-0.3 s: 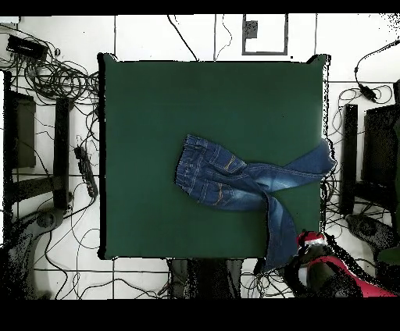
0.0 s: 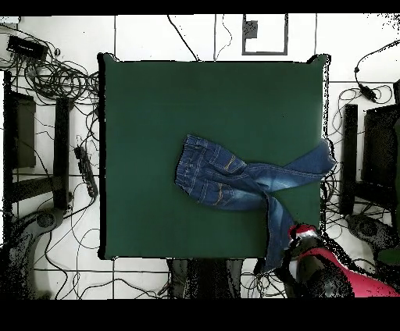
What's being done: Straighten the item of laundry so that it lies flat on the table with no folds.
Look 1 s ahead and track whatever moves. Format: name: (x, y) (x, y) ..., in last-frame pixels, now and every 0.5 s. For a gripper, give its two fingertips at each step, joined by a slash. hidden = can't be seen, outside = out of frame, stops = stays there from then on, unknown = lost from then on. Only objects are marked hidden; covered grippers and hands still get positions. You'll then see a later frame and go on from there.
red robot arm gripper: (292, 234)/(304, 229) (260, 212)/(273, 206) (236, 179)/(248, 172)

